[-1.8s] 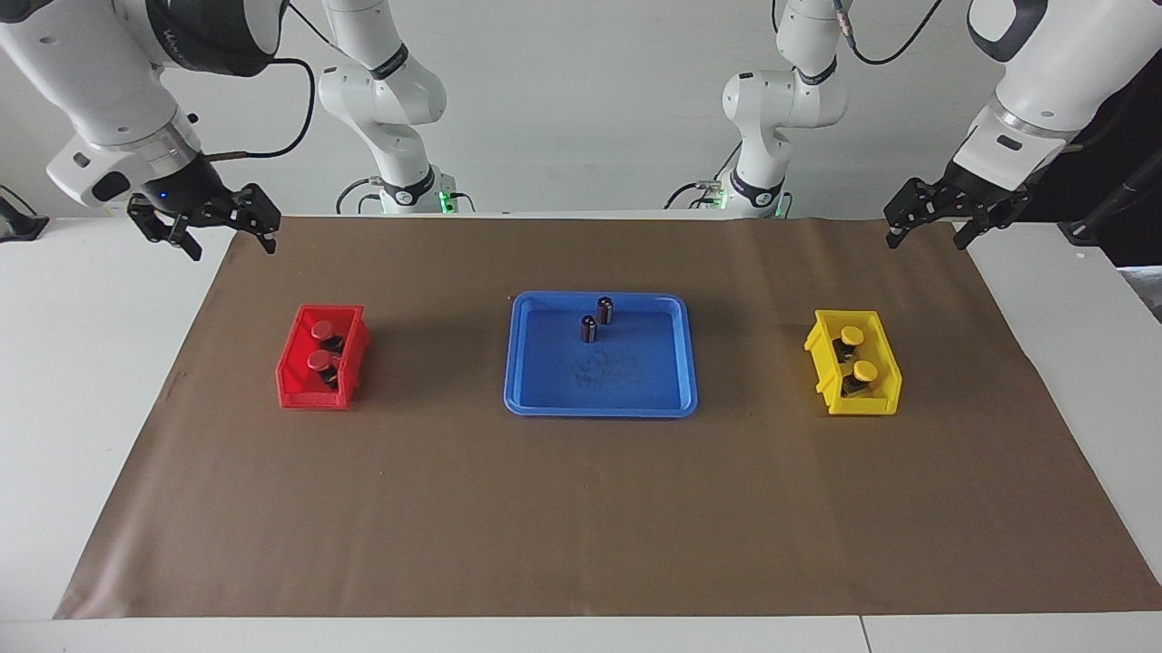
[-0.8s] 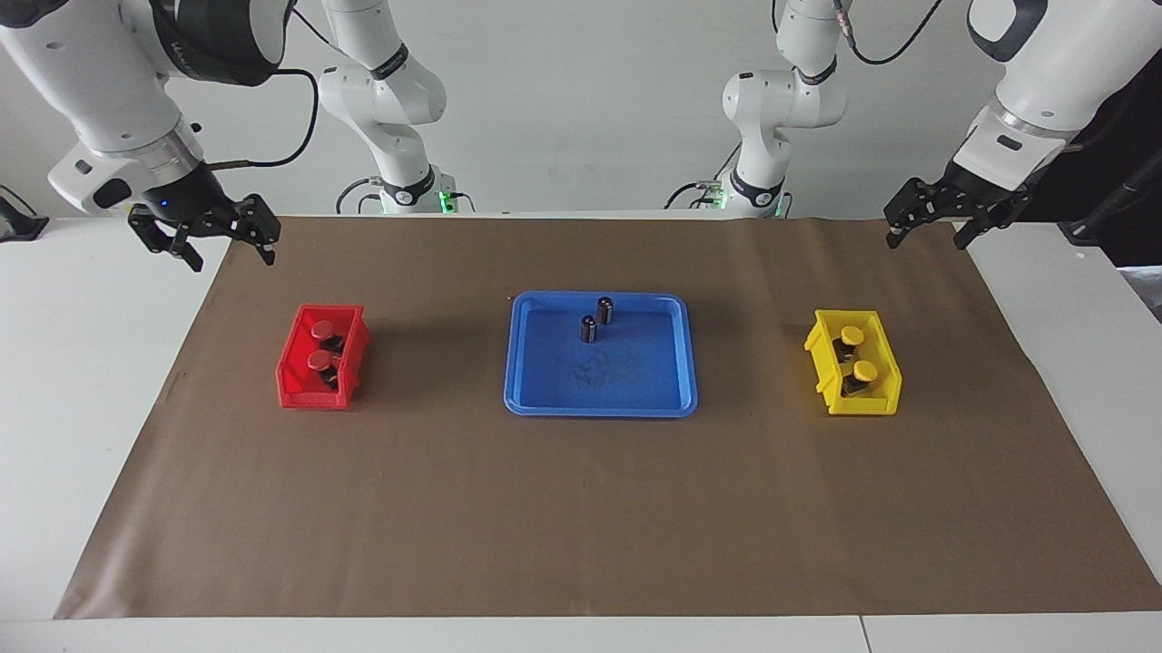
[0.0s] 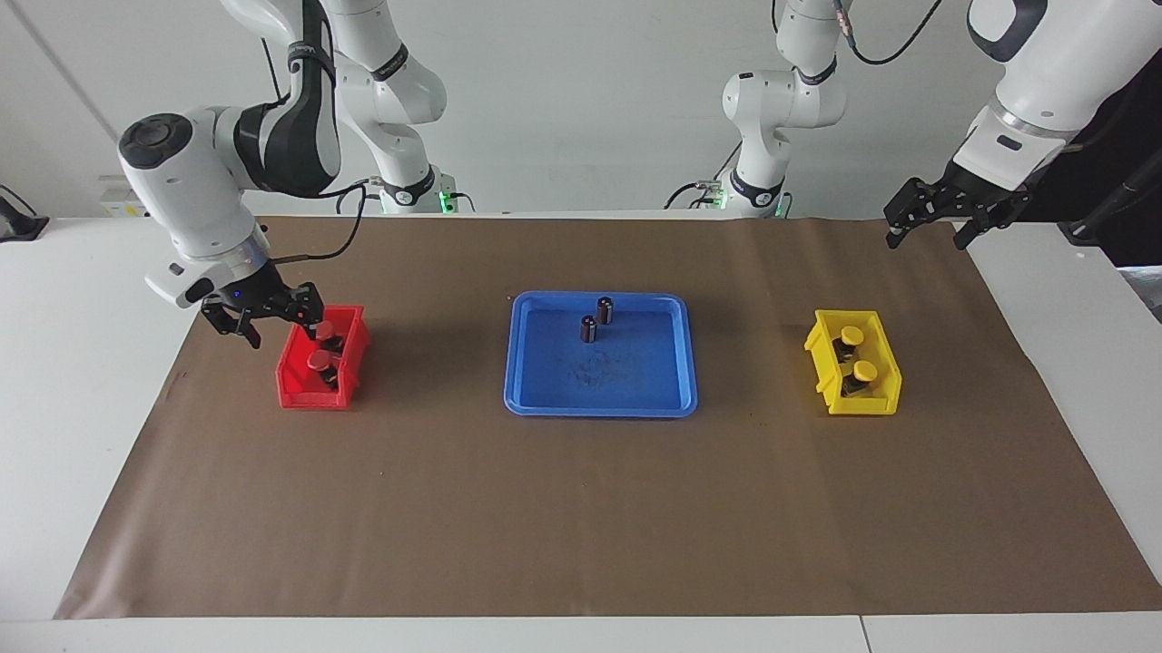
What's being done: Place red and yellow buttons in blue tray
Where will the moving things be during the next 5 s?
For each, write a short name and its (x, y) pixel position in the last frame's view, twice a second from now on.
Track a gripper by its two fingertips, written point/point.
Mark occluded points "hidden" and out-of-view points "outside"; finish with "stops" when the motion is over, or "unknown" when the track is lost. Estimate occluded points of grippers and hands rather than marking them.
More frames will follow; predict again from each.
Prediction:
red push button: (323, 366) (323, 366) (323, 366) (323, 366) (323, 366) (323, 366) (313, 363) (343, 359) (473, 358) (567, 369) (585, 369)
robot's left gripper: (896, 243)/(959, 244) (895, 243)/(958, 244) (894, 244)/(957, 244) (893, 244)/(956, 245) (889, 247)/(951, 247) (887, 246)/(948, 247) (889, 247)/(950, 247) (881, 281)/(938, 281) (863, 326)/(912, 325) (861, 366)/(901, 364) (856, 378)/(894, 375)
robot's right gripper: (259, 345)/(310, 338) (272, 363)/(317, 360) (283, 366)/(324, 365) (290, 369)/(329, 367) (295, 370)/(332, 368) (302, 369)/(331, 367) (304, 369)/(327, 368) (284, 345)/(312, 342) (493, 351)/(519, 354) (562, 371)/(585, 375) (574, 366)/(596, 371)

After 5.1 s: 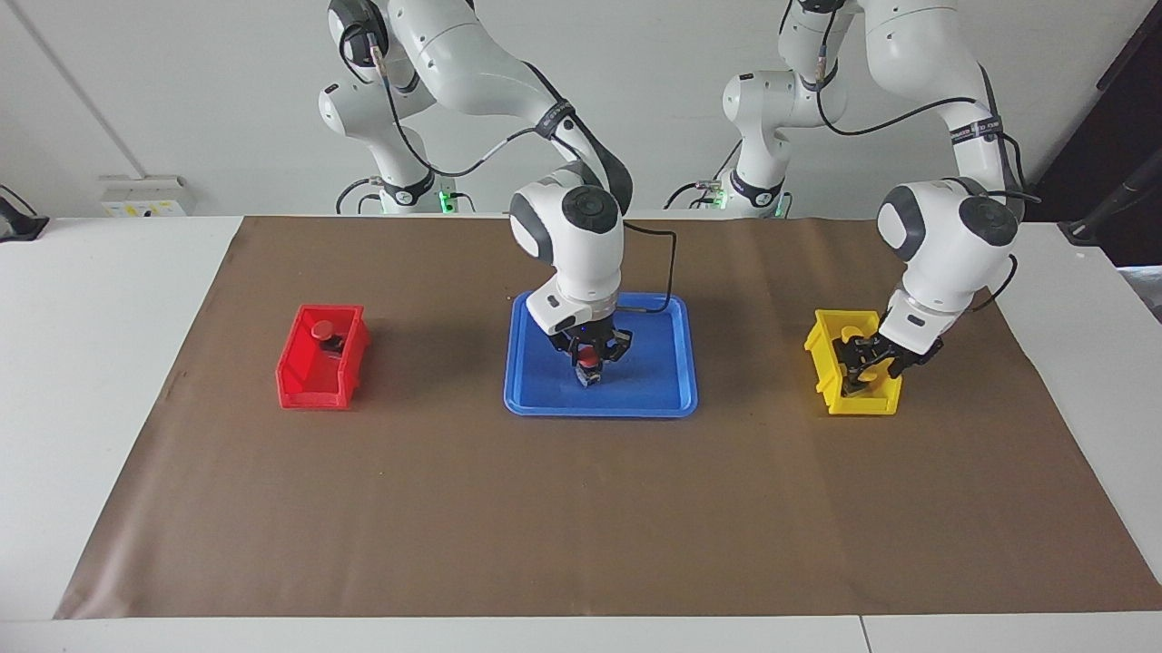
red push button: (327, 336) (327, 336) (327, 336) (327, 336) (327, 336) (327, 336) (327, 335) (328, 334) (406, 336) (534, 360) (536, 372)
yellow push button: (861, 377) (861, 377) (864, 370) (708, 365) (634, 365) stops
robot's left gripper: (854, 378)/(892, 375) (849, 377)/(881, 375) (864, 366)/(888, 368) (705, 360)/(729, 361) (624, 362)/(646, 364) (620, 368)/(659, 370) (668, 335)/(724, 338) (847, 335)/(906, 343) (857, 339)/(907, 347) (857, 331)/(898, 332) (842, 339)/(881, 336)
robot's right gripper: (576, 364)/(598, 368) (554, 362)/(604, 372) (342, 344)/(400, 349) (282, 332)/(329, 331) (296, 338)/(335, 336) (307, 338)/(343, 336) (313, 335)/(347, 334) (313, 330)/(335, 329) (403, 329)/(428, 331) (525, 354)/(547, 357) (526, 365)/(547, 368)

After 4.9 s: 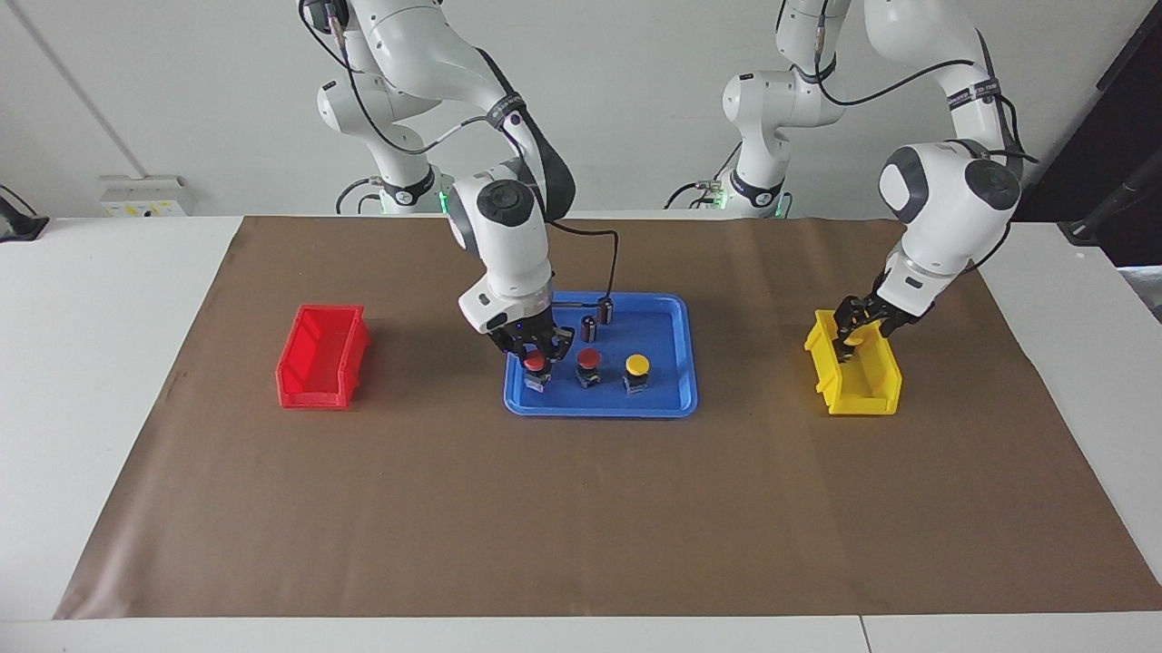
yellow push button: (848, 343) (848, 343) (848, 343) (850, 342) (858, 339) (797, 335) (717, 354) (674, 366) stops
robot's left gripper: (845, 338)/(884, 334) (839, 338)/(878, 337) (837, 337)/(874, 336) (838, 338)/(870, 337) (865, 329)/(886, 329) (770, 329)/(794, 329) (679, 350)/(701, 349) (667, 358)/(688, 357) (655, 363)/(693, 362) (692, 340)/(746, 342) (814, 283)/(874, 286)
robot's right gripper: (525, 365)/(547, 368) (518, 364)/(553, 369) (436, 347)/(492, 358) (245, 276)/(309, 284) (198, 246)/(264, 251) (186, 244)/(252, 250) (186, 242)/(252, 247) stops

